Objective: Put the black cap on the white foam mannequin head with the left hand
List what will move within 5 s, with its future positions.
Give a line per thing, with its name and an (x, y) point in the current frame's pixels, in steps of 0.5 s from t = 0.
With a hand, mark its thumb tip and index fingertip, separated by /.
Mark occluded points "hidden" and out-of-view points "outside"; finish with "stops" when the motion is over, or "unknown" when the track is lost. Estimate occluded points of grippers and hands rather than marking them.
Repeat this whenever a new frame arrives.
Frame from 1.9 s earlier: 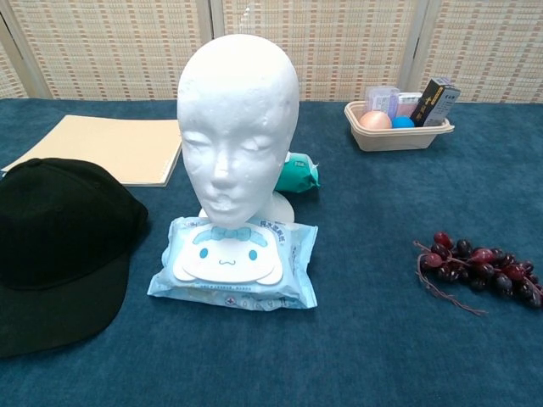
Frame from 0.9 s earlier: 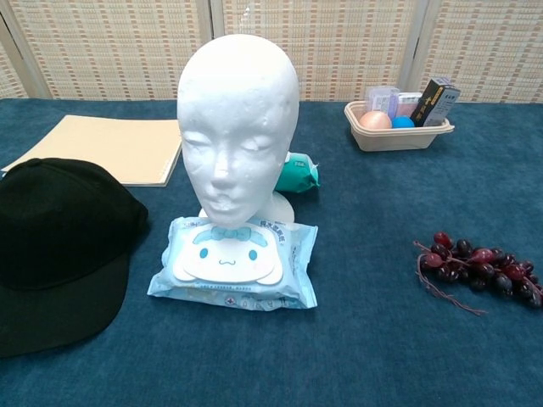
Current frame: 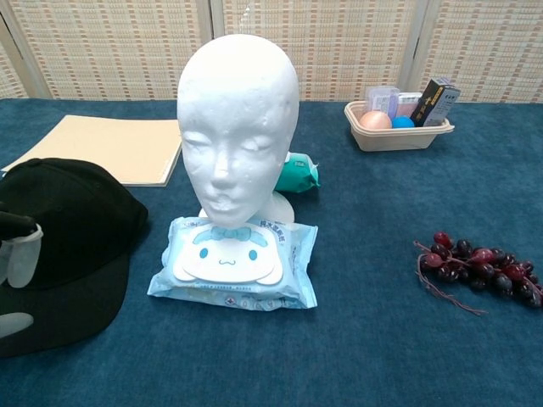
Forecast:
black baseball cap: (58, 251) (58, 251) (58, 251) (58, 251) (58, 250) (57, 244) (53, 223) (49, 221) (46, 224) (45, 226) (45, 228)
left robot hand: (30, 320)/(17, 283) (59, 342)/(53, 308) (63, 355)/(66, 320) (56, 359)/(64, 322) (48, 358)/(59, 318) (42, 348)/(49, 308) (20, 323)/(23, 284) (8, 320)/(10, 282) (0, 322)/(2, 285) stops

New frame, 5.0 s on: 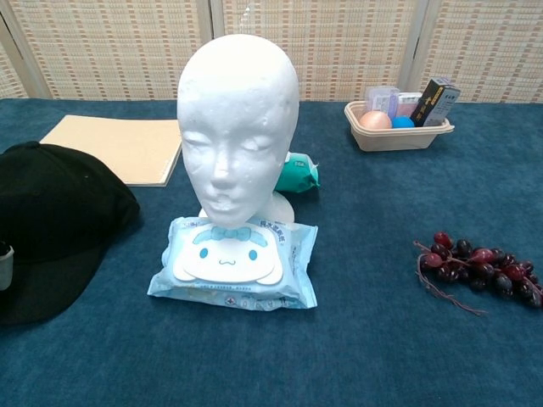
black baseball cap: (45, 228) (44, 227) (47, 212) (49, 194) (51, 181) (52, 169) (51, 164) (49, 160) (42, 154) stops
left robot hand: (0, 326)/(2, 287) (0, 327)/(7, 287) (1, 307)/(5, 268) (1, 281)/(10, 228) (2, 257)/(10, 209) (0, 229)/(9, 200) (0, 213)/(8, 187) (0, 209)/(3, 184) outside outside outside

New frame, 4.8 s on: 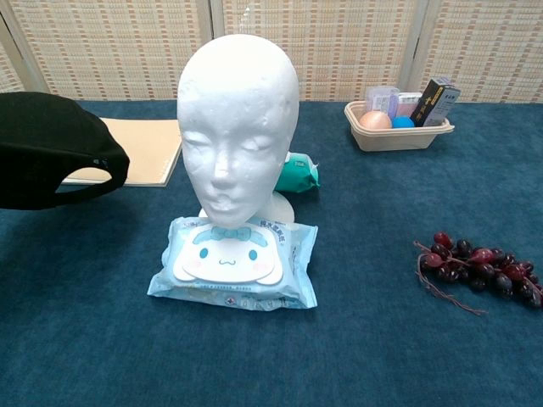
black baseball cap: (36, 150) (42, 152) (54, 136) (49, 103) (47, 70) (51, 36) (70, 3) (113, 0) (166, 0) (221, 1) (253, 9)

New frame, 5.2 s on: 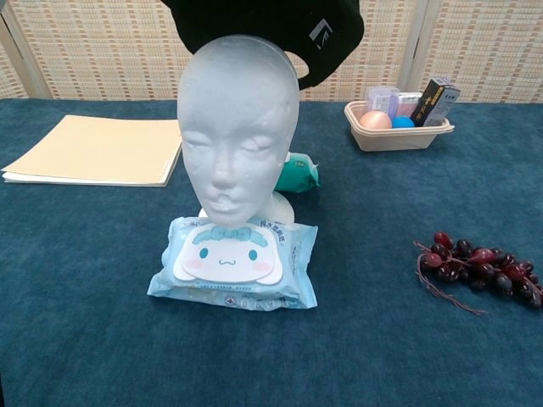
black baseball cap: (260, 14) (254, 29) (243, 49) (226, 61) (216, 67) (214, 72) (210, 75) (207, 79) (204, 80) (205, 79) (211, 82)
left robot hand: outside outside (216, 0)/(214, 0) (196, 0)/(193, 0) (177, 6)/(175, 0) (168, 19)/(165, 1) (159, 34)/(160, 17) (147, 50)/(150, 34) (132, 53)/(138, 39) (116, 41)/(126, 32) (106, 44)/(115, 39)

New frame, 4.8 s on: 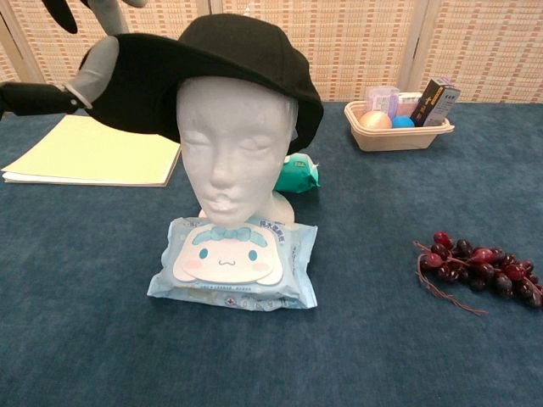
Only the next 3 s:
left robot hand: (112, 40)/(120, 33) (97, 49)/(109, 47) (66, 49)/(72, 42) (36, 46)/(42, 39) outside outside outside

